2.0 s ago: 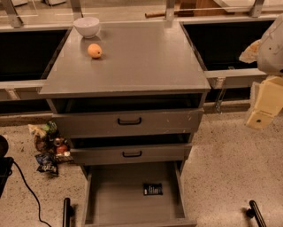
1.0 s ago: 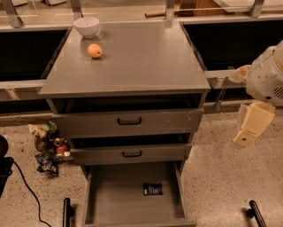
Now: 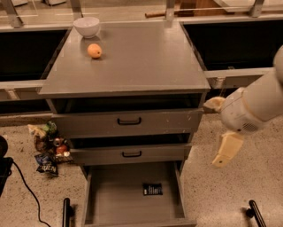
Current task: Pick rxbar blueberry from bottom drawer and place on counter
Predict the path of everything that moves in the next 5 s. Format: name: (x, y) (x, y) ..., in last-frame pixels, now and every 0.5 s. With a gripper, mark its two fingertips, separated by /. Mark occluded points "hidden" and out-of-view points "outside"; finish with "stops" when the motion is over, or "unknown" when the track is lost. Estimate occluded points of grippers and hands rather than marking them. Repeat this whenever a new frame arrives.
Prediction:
robot gripper: (204, 105)/(214, 165) (193, 122)/(204, 178) (190, 127)/(201, 182) (184, 134)/(195, 186) (179, 144)/(189, 192) (175, 149)/(185, 194) (172, 153)/(180, 197) (171, 155)/(177, 197) (169, 159)/(174, 199) (167, 163)/(171, 201) (165, 165)/(169, 203)

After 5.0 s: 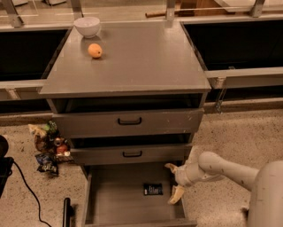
robot gripper: (165, 165)/(169, 203) (162, 170)/(165, 206) (159, 174)/(161, 209) (157, 176)/(157, 210) (155, 175)/(156, 207) (154, 174)/(155, 206) (153, 173)/(153, 204) (152, 174)/(153, 204) (150, 177)/(151, 204) (148, 185)/(149, 199) (147, 187)/(149, 199)

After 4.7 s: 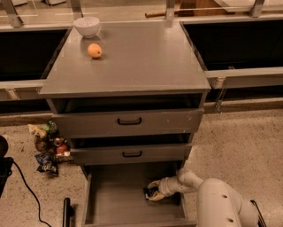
dark blue rxbar blueberry: (153, 192) (152, 192) (152, 192) (152, 192) (152, 191) (151, 190) (148, 186) (145, 186) (142, 189) (139, 189) (134, 188)
robot gripper: (148, 187)/(149, 199) (147, 187)/(149, 199) (146, 188)/(148, 199) (146, 187)/(148, 199) (146, 187)/(148, 198) (145, 185)/(147, 197) (141, 181)/(145, 193) (138, 182)/(141, 194) (134, 185)/(139, 198) (131, 186)/(136, 198) (125, 186)/(132, 199)

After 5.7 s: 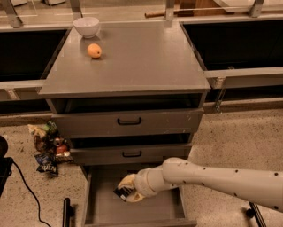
dark blue rxbar blueberry: (127, 188) (117, 185) (113, 182) (113, 176) (113, 153) (111, 141) (115, 129) (127, 106) (132, 98) (134, 88) (139, 70)
robot gripper: (118, 188)/(127, 200) (107, 187)/(119, 197) (103, 185)/(116, 195) (103, 180)/(117, 190) (102, 158)/(117, 167) (100, 146)/(116, 156) (103, 135)/(119, 144) (115, 111)/(132, 121) (120, 104)/(137, 113) (122, 94)/(139, 104) (129, 76)/(145, 85)

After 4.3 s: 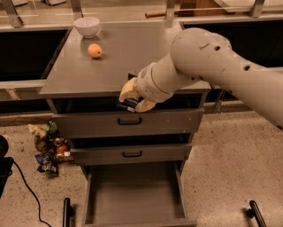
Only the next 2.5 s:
dark blue rxbar blueberry: (132, 94) (137, 76) (143, 64) (149, 56) (153, 51) (155, 48)
robot gripper: (120, 100)/(137, 110) (127, 82)/(143, 91) (133, 70)/(149, 79) (139, 61)/(154, 71) (142, 55)/(157, 66) (144, 52)/(158, 62)

